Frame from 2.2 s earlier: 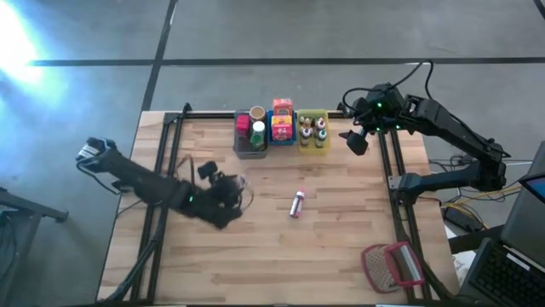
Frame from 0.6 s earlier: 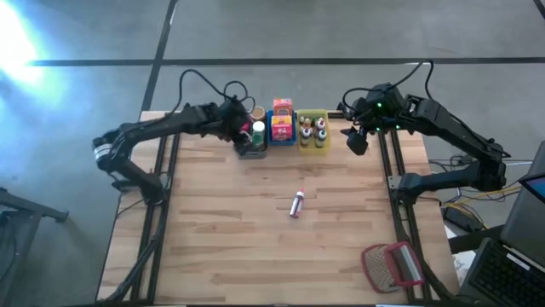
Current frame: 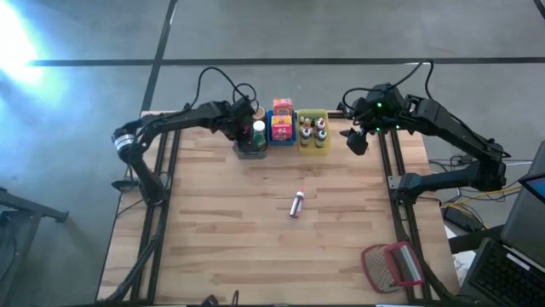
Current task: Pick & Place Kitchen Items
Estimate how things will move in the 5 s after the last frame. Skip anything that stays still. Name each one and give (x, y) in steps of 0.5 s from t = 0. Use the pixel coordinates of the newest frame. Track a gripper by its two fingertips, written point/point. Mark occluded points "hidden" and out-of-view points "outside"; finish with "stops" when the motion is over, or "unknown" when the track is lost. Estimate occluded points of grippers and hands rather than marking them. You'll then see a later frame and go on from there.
robot's left gripper: (240, 134)/(246, 140) (242, 137)/(248, 143) (243, 140)/(248, 146) (241, 139)/(249, 146) (238, 136)/(246, 145) (228, 130)/(238, 139) (235, 137)/(245, 147) (273, 179)/(281, 193) (291, 194)/(300, 208) (295, 196)/(305, 206) (292, 200)/(303, 209)

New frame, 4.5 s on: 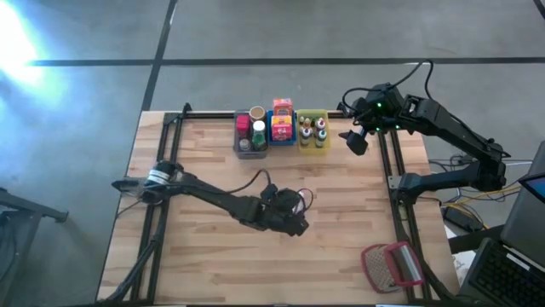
small white bottle with red tip: (297, 204) (298, 204) (298, 205) (298, 205) (297, 205) (289, 204) (278, 204) (283, 188) (291, 171) (296, 164) (298, 163)
robot's left gripper: (295, 196)/(305, 206) (292, 200)/(303, 209) (290, 202)/(300, 211) (290, 203)/(299, 210) (289, 203)/(293, 208) (281, 200)/(284, 207) (276, 204)/(278, 211) (281, 189)/(282, 195) (287, 163)/(288, 170) (294, 165)/(293, 171) (295, 163)/(294, 170)
robot's right gripper: (340, 135)/(348, 118) (341, 134)/(348, 119) (341, 133)/(347, 120) (342, 132)/(347, 121) (341, 133)/(347, 120) (340, 134)/(348, 119) (340, 136)/(348, 118) (334, 129)/(343, 113) (326, 113)/(334, 99) (317, 148)/(316, 136) (312, 161)/(311, 147)

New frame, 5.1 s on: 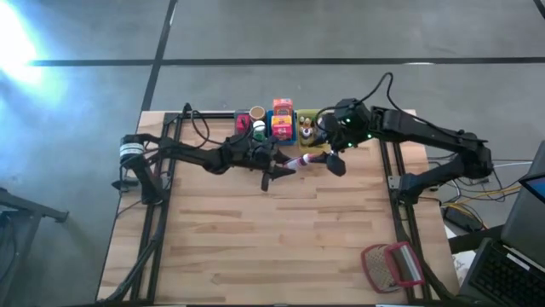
small white bottle with red tip: (298, 162) (299, 162) (299, 161) (299, 160) (300, 158) (301, 158) (303, 153) (307, 144) (312, 143) (310, 139) (309, 135)
robot's left gripper: (296, 163)/(295, 169) (297, 163)/(296, 170) (298, 162)/(297, 169) (298, 161)/(297, 168) (298, 159)/(298, 166) (298, 157)/(297, 169) (292, 153)/(292, 168) (288, 152)/(289, 168) (275, 137)/(282, 152) stops
robot's right gripper: (311, 162)/(310, 148) (308, 163)/(308, 149) (309, 161)/(308, 151) (309, 159)/(308, 152) (309, 159)/(308, 152) (309, 159)/(308, 152) (314, 154)/(315, 148) (316, 146)/(317, 141) (320, 146)/(322, 141) (317, 141)/(319, 136) (321, 135)/(323, 130)

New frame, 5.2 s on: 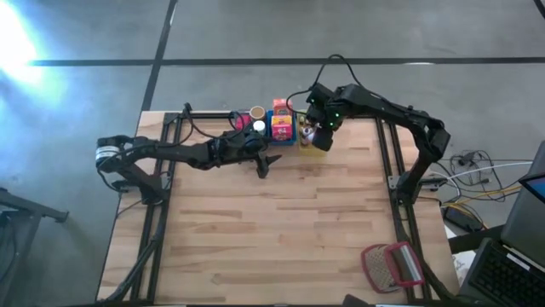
robot's left gripper: (274, 139)/(281, 153) (274, 139)/(281, 153) (274, 139)/(281, 153) (274, 140)/(280, 154) (272, 140)/(278, 155) (252, 146)/(254, 162) (226, 157)/(225, 175) (220, 161)/(219, 178) (215, 160)/(215, 176) (213, 162)/(214, 178) (213, 167)/(214, 182)
robot's right gripper: (320, 135)/(322, 131) (318, 140)/(320, 135) (314, 143)/(316, 138) (312, 143)/(314, 136) (313, 133)/(315, 127) (321, 135)/(321, 133) (347, 146)/(347, 146) (360, 155)/(360, 155) (349, 159)/(349, 158) (345, 163)/(345, 163) (344, 164)/(344, 164)

